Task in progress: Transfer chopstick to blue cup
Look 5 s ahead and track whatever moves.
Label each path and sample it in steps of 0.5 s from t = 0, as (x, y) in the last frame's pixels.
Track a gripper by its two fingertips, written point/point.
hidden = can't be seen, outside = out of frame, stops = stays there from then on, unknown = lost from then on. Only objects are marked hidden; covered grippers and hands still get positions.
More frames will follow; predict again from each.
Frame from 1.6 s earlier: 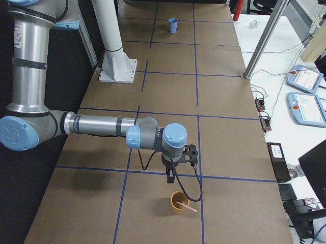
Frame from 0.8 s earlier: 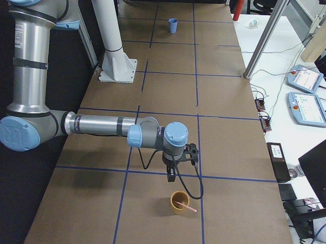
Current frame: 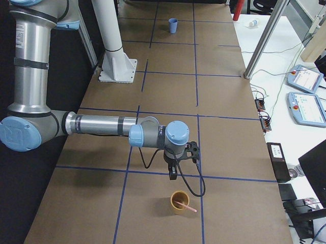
blue cup: (173, 25) (173, 25) (173, 25) (174, 26) (174, 26) (175, 27) (177, 33) (181, 44) (180, 55) (176, 65) (175, 66)
robot's left gripper: outside/(185, 3) (182, 12)/(181, 15) (177, 17)/(176, 20) (175, 20)/(174, 23) (174, 23)/(173, 26) (174, 26)/(174, 26) (179, 27)/(179, 27) (185, 38)/(185, 38) (178, 55)/(178, 55) (174, 63)/(174, 63) (173, 64)/(173, 64)

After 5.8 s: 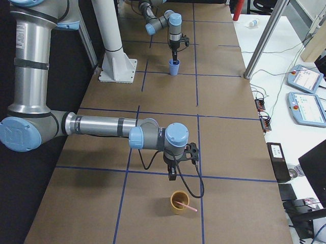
robot's left gripper: (174, 59)/(174, 63) (181, 35)/(180, 41) (187, 13)/(185, 19) outside/(179, 2) outside/(174, 3) stops
robot's right gripper: (169, 158)/(171, 176) (171, 157)/(173, 175) (171, 156)/(174, 173) (172, 156)/(174, 173) (171, 157)/(173, 174) (169, 165)/(169, 183) (182, 181)/(177, 201) (191, 194)/(184, 214) (192, 200)/(185, 218) (193, 203)/(190, 213) (194, 205)/(193, 208)

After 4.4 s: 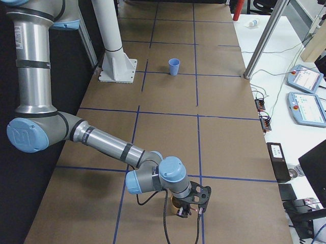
pink chopstick: (185, 206) (187, 204) (188, 202) (190, 200) (194, 197) (196, 174) (196, 138) (193, 107) (185, 85) (178, 63) (177, 53)
robot's right gripper: (193, 203)/(189, 214) (194, 205)/(192, 210) (198, 201)/(197, 203) (202, 199)/(201, 201) (206, 197)/(205, 199) (207, 166)/(206, 168) (206, 131)/(206, 132) (202, 100)/(202, 101) (196, 76)/(197, 77) (185, 61)/(185, 62) (181, 51)/(181, 52)

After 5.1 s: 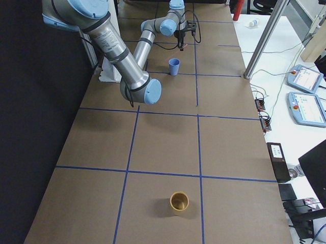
pink chopstick: (177, 51) (179, 54) (180, 56) (180, 59) (179, 61) (179, 63) (179, 63) (179, 63) hidden hidden (179, 63)
robot's right gripper: (182, 50)/(181, 51) (188, 52)/(188, 53) (187, 53)/(187, 54) (185, 56)/(184, 57) (186, 58)/(185, 59) (185, 56)/(185, 60) (189, 54)/(189, 62) (199, 68)/(201, 78) (198, 95)/(203, 106) (184, 130)/(191, 144) (172, 145)/(176, 161)

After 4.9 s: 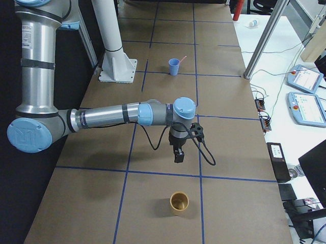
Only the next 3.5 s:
robot's right gripper: (172, 145)/(177, 161) (171, 146)/(175, 162) (168, 149)/(170, 166) stops

